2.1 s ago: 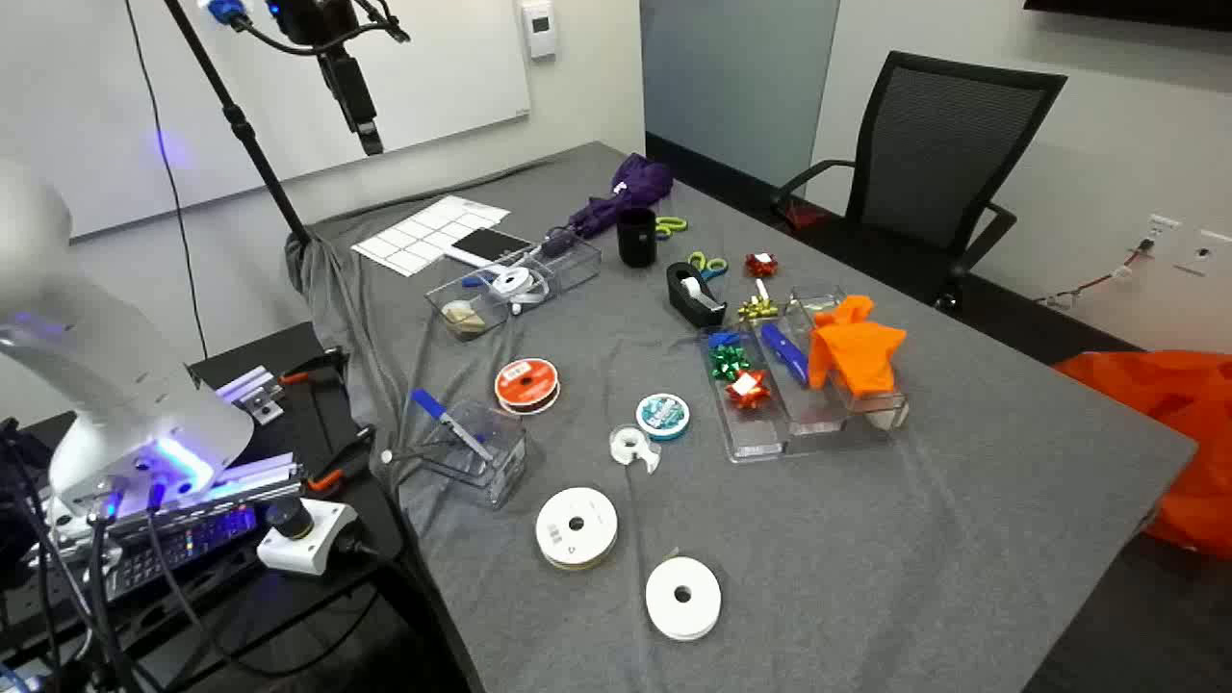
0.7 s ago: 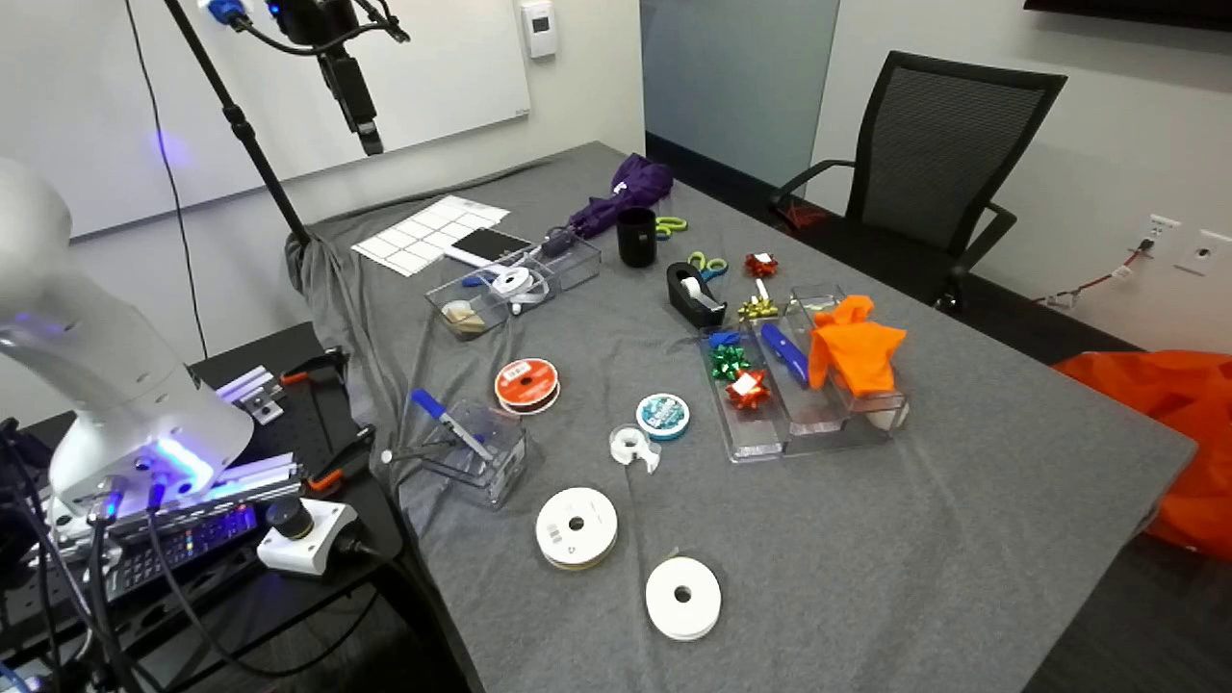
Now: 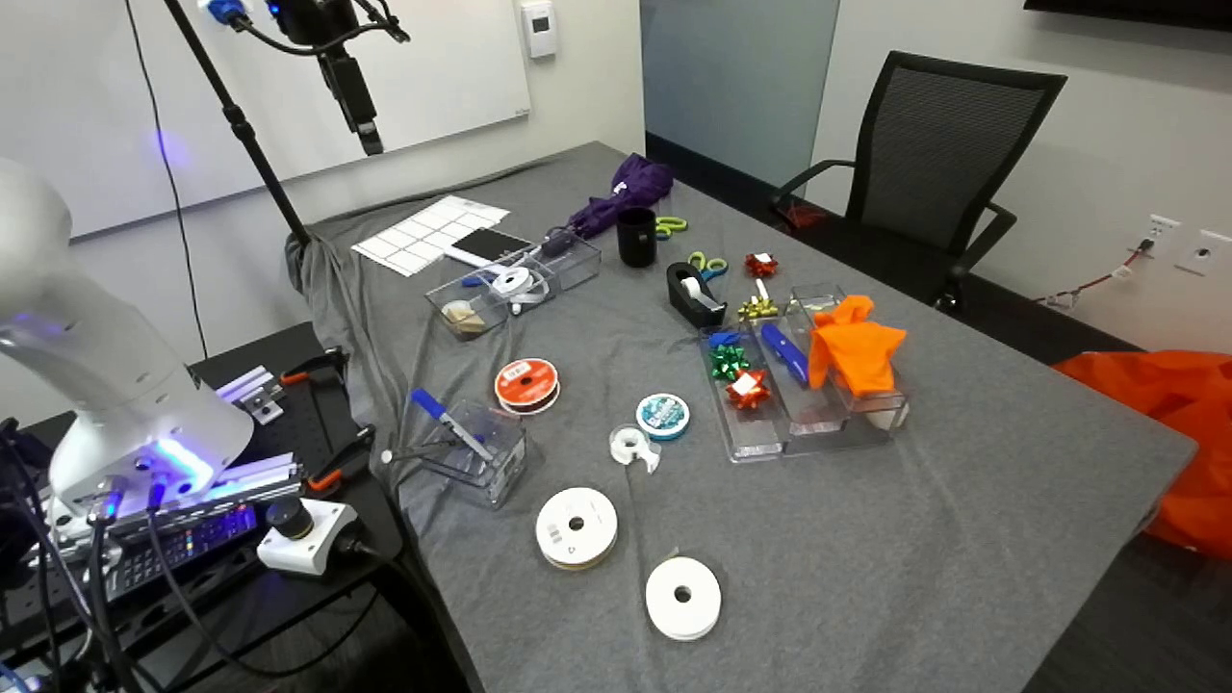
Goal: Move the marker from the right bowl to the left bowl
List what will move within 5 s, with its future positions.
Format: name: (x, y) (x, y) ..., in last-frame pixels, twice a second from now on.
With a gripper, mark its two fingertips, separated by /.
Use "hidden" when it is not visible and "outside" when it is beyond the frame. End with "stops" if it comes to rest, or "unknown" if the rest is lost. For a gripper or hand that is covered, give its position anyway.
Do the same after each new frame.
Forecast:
gripper: (375, 151)/(359, 130) (375, 151)/(359, 130) (375, 151)/(359, 130) (375, 151)/(359, 130) (375, 151)/(359, 130) (374, 191)/(361, 166) (384, 250)/(375, 227) (410, 301)/(402, 279) (418, 343)/(419, 321) (435, 374)/(439, 350) (430, 396)/(434, 370)

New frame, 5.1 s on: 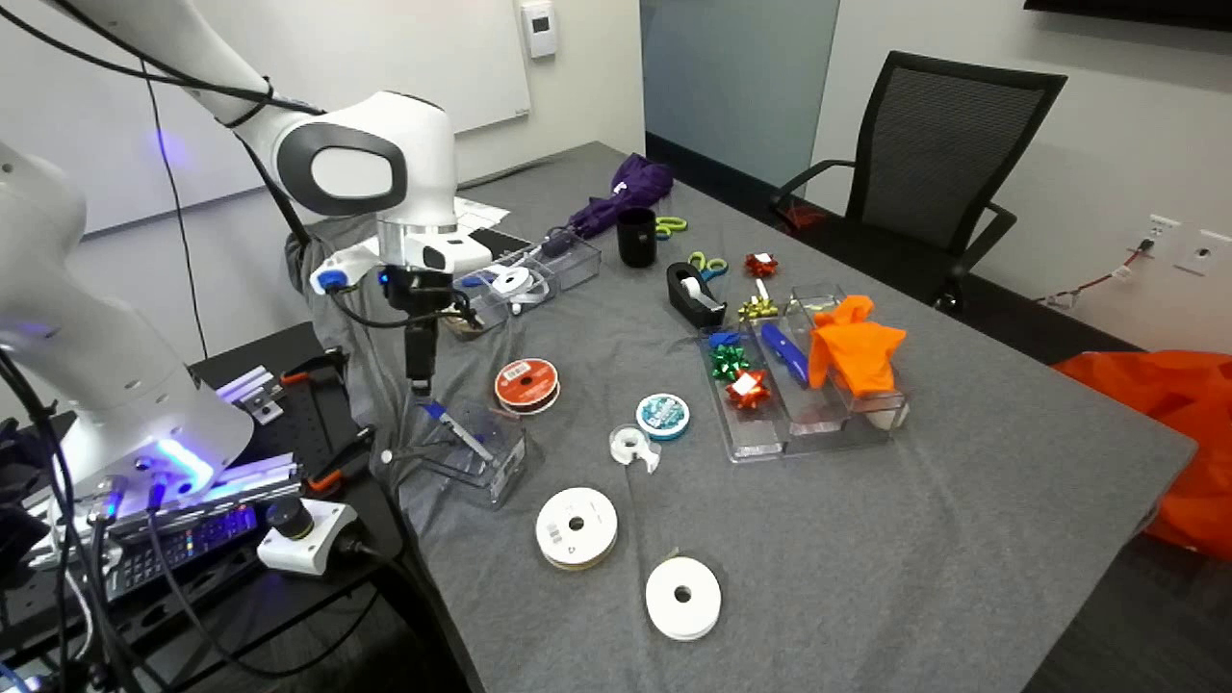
grey marker with blue cap: (452, 425) (452, 425) (455, 427) (462, 423) (459, 418) (431, 363) (409, 287) (411, 220) (428, 212) (449, 246) (471, 280)
gripper: (422, 402)/(426, 375) (411, 415)/(413, 387) (422, 415)/(424, 390) (424, 414)/(426, 404) (407, 411)/(408, 406) (383, 375)/(384, 370) (349, 270)/(351, 264) (362, 201)/(362, 193) (379, 200)/(378, 192) (410, 242)/(408, 235) (429, 278)/(427, 271)

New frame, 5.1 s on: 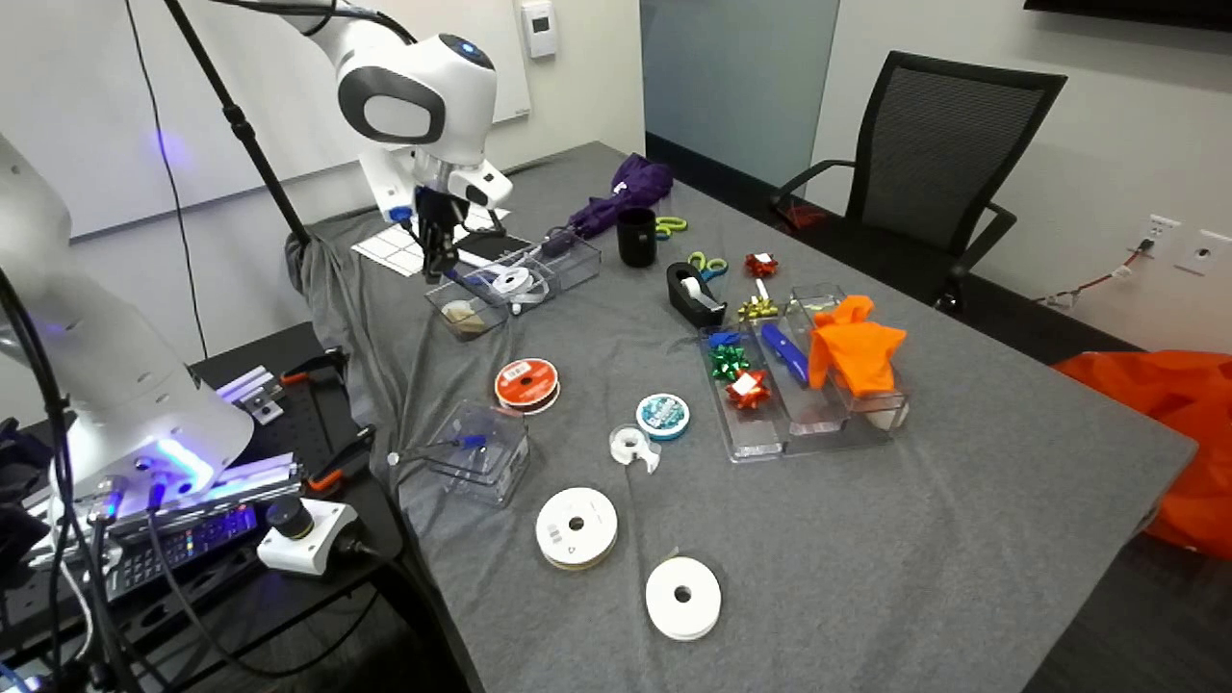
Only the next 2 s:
grey marker with blue cap: (474, 285) (482, 299) (470, 316) stops
gripper: (432, 282)/(429, 275) (452, 292)/(448, 285) (467, 295)/(455, 272) (464, 304)/(447, 273) (437, 314)/(419, 283)

